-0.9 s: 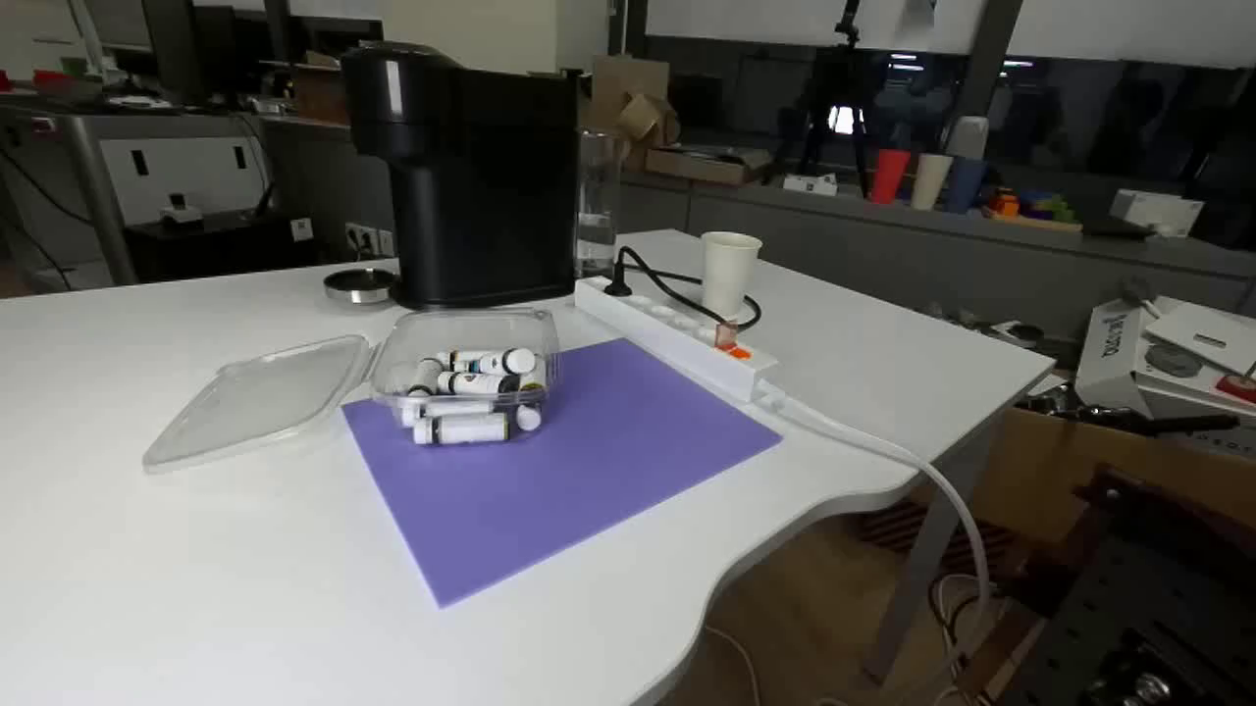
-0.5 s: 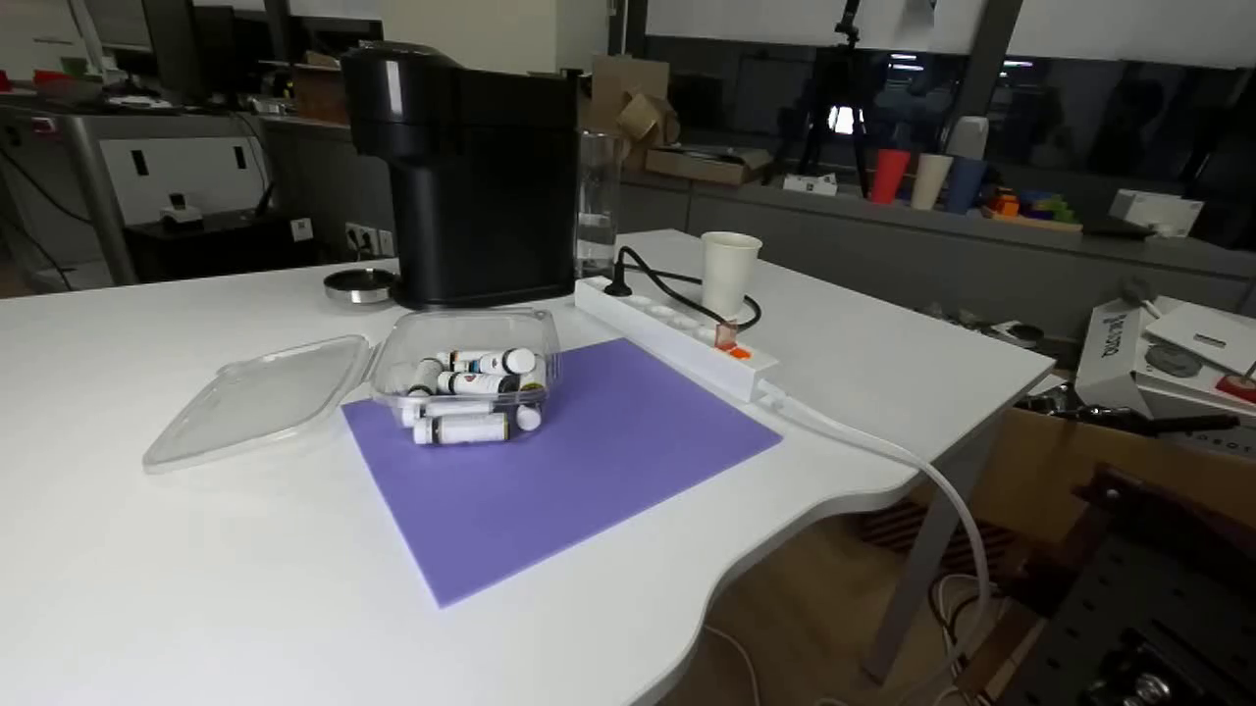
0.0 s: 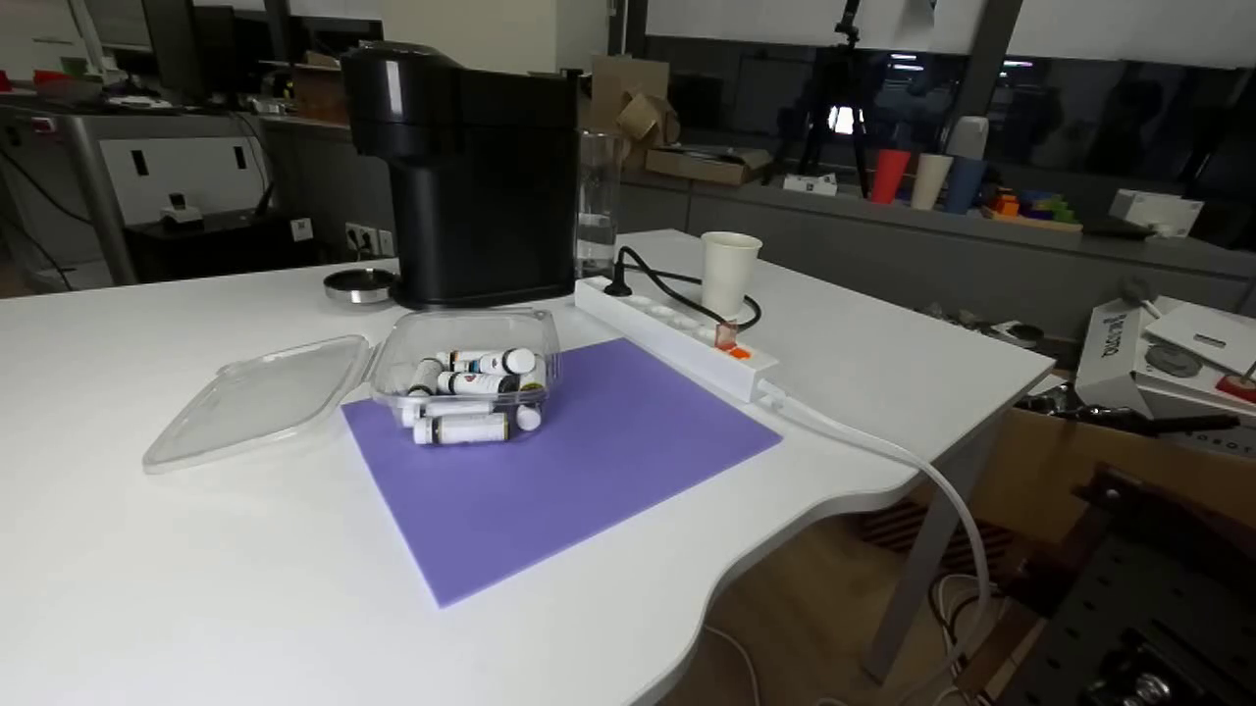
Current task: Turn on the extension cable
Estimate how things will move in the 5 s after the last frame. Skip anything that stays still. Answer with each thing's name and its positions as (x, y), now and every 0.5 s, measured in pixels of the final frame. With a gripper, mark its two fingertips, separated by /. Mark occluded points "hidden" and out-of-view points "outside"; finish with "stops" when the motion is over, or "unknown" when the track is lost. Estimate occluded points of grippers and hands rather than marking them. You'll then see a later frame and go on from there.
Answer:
black robot gripper: outside outside (774, 107)/(734, 101) (753, 187)/(734, 182) (732, 267)/(734, 263) (727, 279)/(729, 275) (746, 314)/(748, 310) (747, 332)/(749, 328) (744, 346)/(746, 342) (738, 352)/(740, 348) (736, 354)/(738, 350)

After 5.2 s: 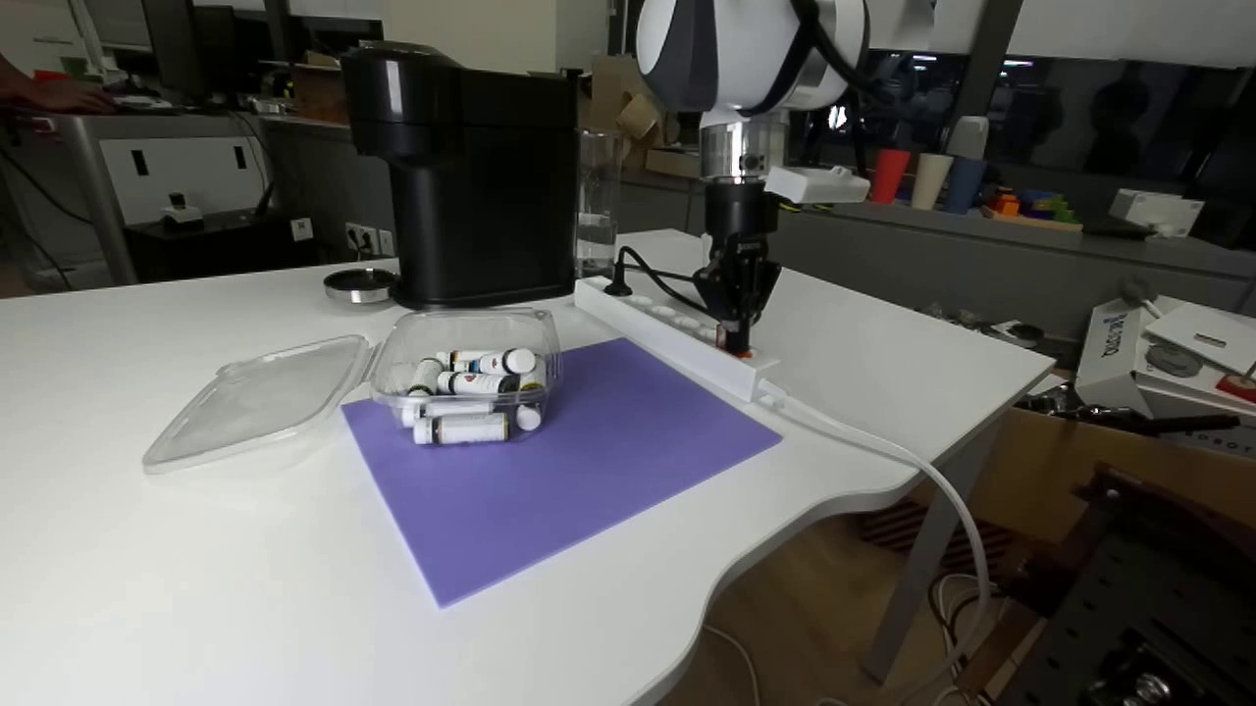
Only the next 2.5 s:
black robot gripper: (736, 355)/(738, 351) (740, 352)/(742, 348) (744, 348)/(746, 344) (745, 326)/(747, 322) (744, 290)/(746, 286) (744, 271)/(746, 267)

